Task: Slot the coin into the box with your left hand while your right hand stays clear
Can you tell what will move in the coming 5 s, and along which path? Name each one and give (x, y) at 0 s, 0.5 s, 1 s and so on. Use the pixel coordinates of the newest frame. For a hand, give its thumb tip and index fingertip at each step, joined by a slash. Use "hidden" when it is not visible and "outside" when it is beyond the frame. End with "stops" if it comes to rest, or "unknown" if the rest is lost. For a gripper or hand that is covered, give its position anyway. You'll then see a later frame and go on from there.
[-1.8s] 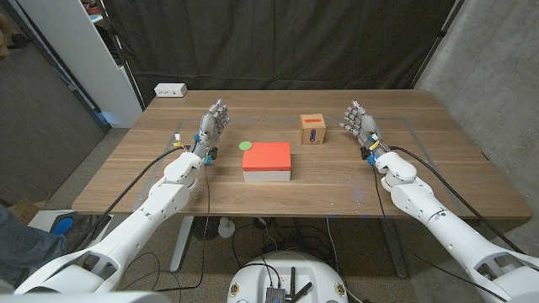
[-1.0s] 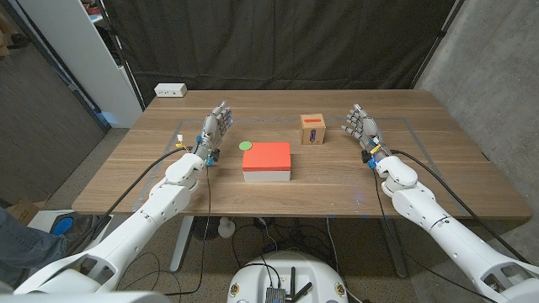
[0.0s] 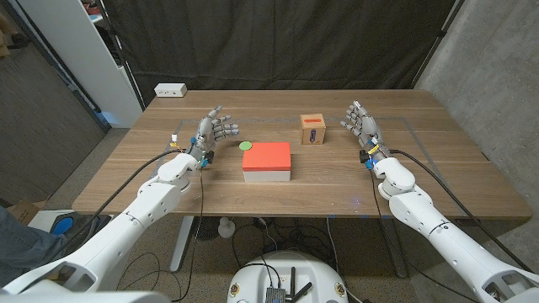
left robot hand: (221, 107)/(231, 117) (216, 109)/(228, 122) (218, 115)/(228, 127) (220, 120)/(228, 131) (220, 126)/(227, 134) (220, 132)/(225, 137) (219, 136)/(223, 141) (215, 141)/(220, 146) (217, 145)/(221, 150) (215, 149)/(219, 153) (216, 150)/(221, 155)

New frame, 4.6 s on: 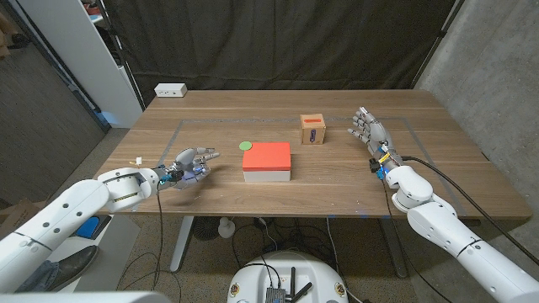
left robot hand: (214, 150)/(219, 154) (216, 150)/(221, 155) (218, 150)/(223, 156) (220, 150)/(226, 156) (224, 147)/(229, 154) (227, 143)/(232, 151) (231, 142)/(235, 150) (233, 142)/(238, 150) (236, 142)/(241, 151) (239, 143)/(243, 151) (242, 145)/(244, 151)
right robot hand: (362, 108)/(357, 113) (360, 110)/(356, 115) (358, 112)/(354, 117) (356, 114)/(353, 119) (355, 115)/(352, 120) (356, 117)/(352, 122) (356, 119)/(352, 124) (357, 120)/(353, 126) (359, 121)/(354, 126) stops

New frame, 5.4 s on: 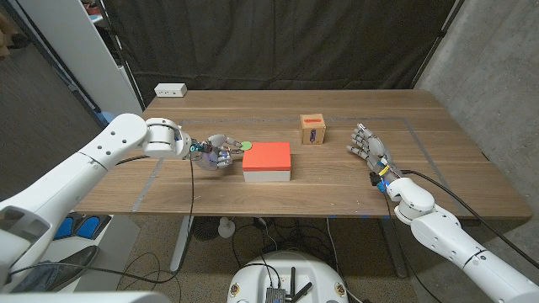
green round coin: (245, 146) (245, 146) (246, 146) (247, 145) (247, 145) (247, 144) (244, 139) (242, 134) (241, 127) (242, 120) (245, 114)
left robot hand: (242, 146)/(244, 151) (242, 146)/(244, 150) (242, 146)/(244, 150) (242, 146)/(245, 149) (243, 147)/(245, 149) (243, 145)/(244, 147) (241, 140)/(242, 142) (239, 135)/(240, 136) (237, 129)/(238, 130) (238, 122)/(238, 121) (242, 115)/(241, 113)
right robot hand: (359, 125)/(355, 130) (359, 125)/(355, 130) (358, 125)/(354, 131) (359, 127)/(355, 133) (360, 129)/(356, 134) (362, 129)/(357, 134) (363, 126)/(359, 131) (365, 124)/(360, 129) (366, 123)/(362, 127) stops

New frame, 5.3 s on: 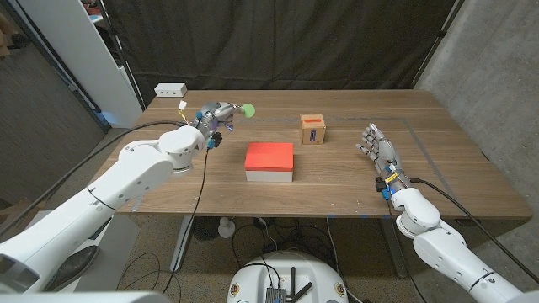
green round coin: (248, 110) (253, 105) (263, 101) (273, 98) (281, 96) (291, 95) (298, 96) (304, 97) (308, 99) hidden hidden
left robot hand: (244, 112)/(243, 109) (250, 106)/(248, 104) (258, 98)/(259, 98) (270, 94)/(270, 96) (280, 91)/(278, 94) (291, 89)/(287, 93) (301, 90)/(296, 93) (307, 92)/(302, 94) (311, 96)/(307, 97) (313, 101)/(309, 101) (313, 105)/(310, 105)
right robot hand: (371, 125)/(366, 129) (373, 125)/(368, 130) (375, 126)/(369, 130) (376, 126)/(370, 131) (376, 127)/(371, 131) (377, 127)/(371, 131) (378, 127)/(371, 131) (378, 128)/(372, 132) (380, 130)/(373, 134) stops

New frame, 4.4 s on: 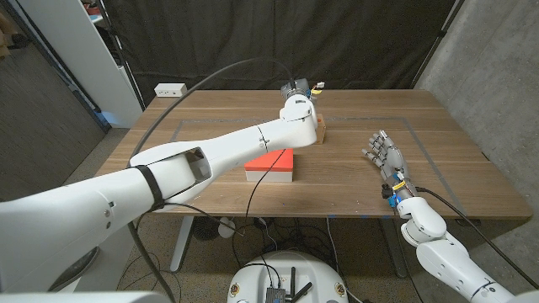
left robot hand: (312, 100)/(309, 100) (313, 104)/(310, 104) (314, 109)/(311, 108) (314, 111)/(311, 110) (315, 112)/(311, 111) (315, 114)/(312, 112) (315, 114)/(312, 113) stops

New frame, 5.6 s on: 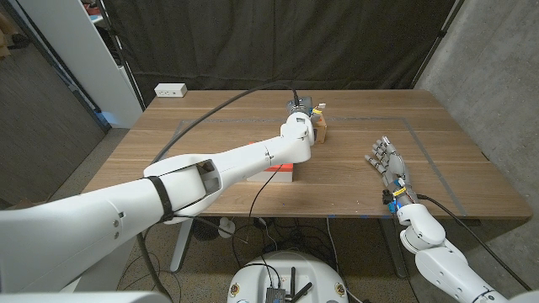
left robot hand: (318, 118)/(312, 114) (318, 118)/(311, 114) (319, 118)/(310, 114) (319, 117)/(308, 112) (318, 112)/(306, 107) (312, 108)/(302, 100) (303, 109)/(293, 102) (292, 112)/(283, 105) (280, 118)/(273, 111) (270, 122)/(260, 113) (263, 121)/(253, 112)
right robot hand: (384, 137)/(377, 141) (383, 136)/(377, 141) (383, 137)/(377, 141) (383, 136)/(377, 141) (382, 136)/(376, 140) (382, 134)/(376, 138) (377, 133)/(372, 137) (372, 133)/(367, 136) (363, 133)/(359, 136) (352, 130)/(348, 136) (346, 125)/(342, 131)

